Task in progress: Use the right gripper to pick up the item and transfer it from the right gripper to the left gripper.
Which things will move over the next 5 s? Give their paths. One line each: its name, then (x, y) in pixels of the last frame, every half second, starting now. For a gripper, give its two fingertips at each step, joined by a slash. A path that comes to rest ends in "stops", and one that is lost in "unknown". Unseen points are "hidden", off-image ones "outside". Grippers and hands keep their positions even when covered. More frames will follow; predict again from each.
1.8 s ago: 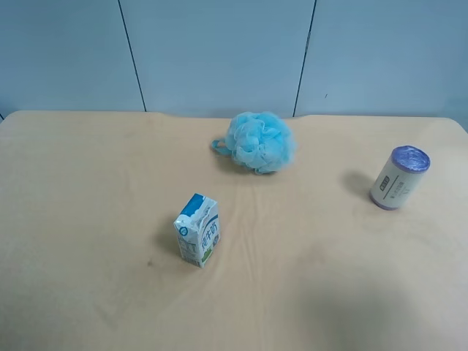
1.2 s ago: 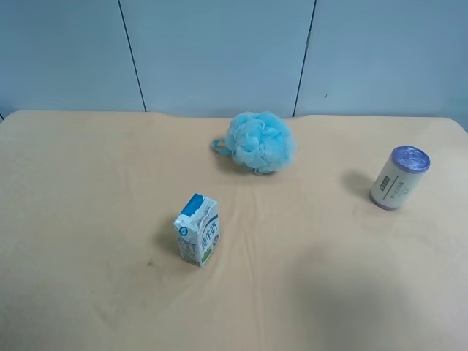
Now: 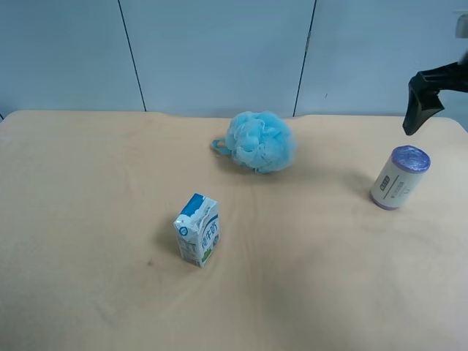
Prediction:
right gripper: (407, 134)/(467, 137) (395, 152)/(457, 154) (385, 163)/(444, 165) (381, 166)/(438, 168) (379, 167)/(435, 169) (381, 169)/(435, 170) (386, 169)/(434, 170) (390, 169)/(429, 168) (390, 170)/(428, 168) (393, 173)/(431, 172) (392, 162)/(431, 162)

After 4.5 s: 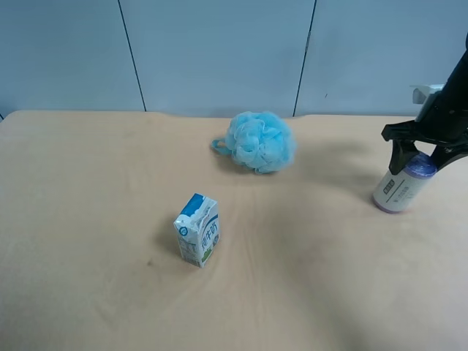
white and purple garbage bag roll: (404, 182) (402, 172) (368, 154) (320, 140) (272, 140) (240, 139) (230, 129) (227, 122) (212, 130) (209, 131) (207, 132)
left gripper: outside outside outside outside outside outside outside outside (39, 173)/(35, 181) (80, 156)/(75, 174) (121, 140)/(115, 168)
right gripper: (393, 173)/(431, 172) (391, 161)/(431, 161) (364, 138)/(401, 145) (324, 118)/(356, 134) (279, 116)/(307, 136) (249, 114)/(275, 139) (240, 103)/(266, 132) (238, 97)/(263, 127) (222, 105)/(249, 131) (220, 106)/(247, 132) (217, 107)/(245, 133)

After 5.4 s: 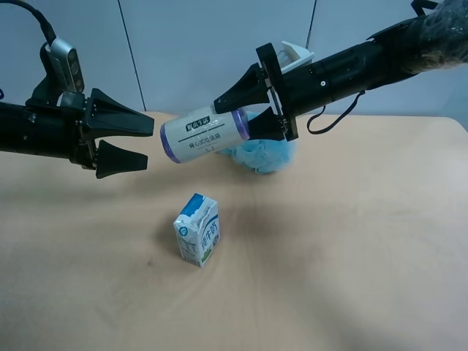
white and purple garbage bag roll: (205, 133) (199, 130) (193, 126) (191, 125) (191, 124) (192, 122) (197, 116) (202, 110) (204, 103) (202, 96) (202, 93)
left gripper: (154, 127)/(147, 162) (163, 121)/(156, 160) (173, 115)/(166, 158) (179, 111)/(171, 157) (183, 109)/(174, 156) (186, 106)/(176, 153) (186, 101)/(177, 146) (187, 96)/(177, 139) (186, 88)/(177, 130) (183, 78)/(175, 121) (181, 73)/(173, 116)
right gripper: (215, 108)/(243, 135) (210, 103)/(238, 131) (205, 98)/(233, 127) (203, 96)/(232, 126) (203, 96)/(232, 125) (205, 94)/(233, 123) (210, 89)/(237, 119) (216, 84)/(241, 114) (220, 79)/(244, 109) (220, 75)/(244, 106) (219, 74)/(242, 110)

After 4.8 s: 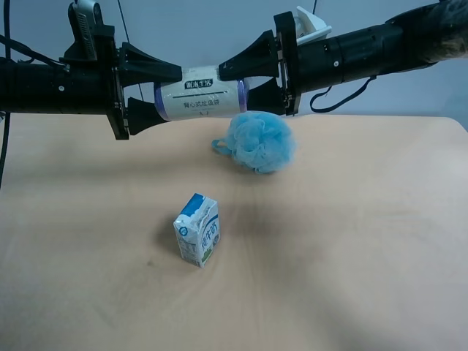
white and purple garbage bag roll: (201, 93) (203, 93) (204, 94) (205, 95) (204, 92) (204, 86) (203, 90) (203, 98) (203, 106) stops
left gripper: (181, 74)/(173, 117) (181, 73)/(172, 116) (181, 72)/(172, 115) (180, 71)/(172, 114) (179, 68)/(171, 111) (178, 63)/(170, 107) (178, 67)/(169, 109) (179, 74)/(169, 115) (179, 81)/(168, 120) stops
right gripper: (219, 73)/(244, 106) (218, 75)/(240, 113) (218, 78)/(241, 117) (218, 80)/(242, 121) (226, 82)/(255, 120) (245, 89)/(279, 115) outside outside outside outside outside

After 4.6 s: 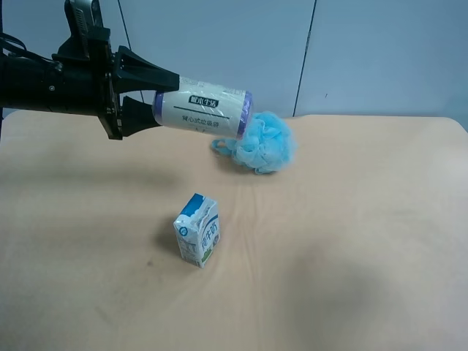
white and purple garbage bag roll: (203, 107) (202, 109) (198, 127) (193, 144) (187, 158) (175, 155) (159, 149) (136, 149) (107, 155) (80, 159) (63, 160)
left gripper: (179, 82)/(168, 121) (179, 84)/(168, 122) (177, 102)/(164, 134) (175, 120)/(160, 146) (172, 133)/(155, 154) (164, 134)/(146, 149) (152, 128)/(131, 139) (134, 130)/(110, 136) (111, 140)/(83, 141) (87, 145)/(57, 142) (72, 148)/(41, 142)

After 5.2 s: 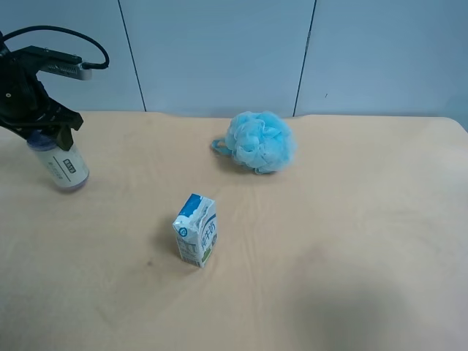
white and purple garbage bag roll: (58, 160) (63, 170) stops
left gripper: (68, 148)/(36, 142) (72, 159)/(39, 152) (73, 162)/(40, 154) (80, 163)/(32, 153) (66, 149)/(19, 138) (27, 124)/(3, 113) outside outside outside outside outside

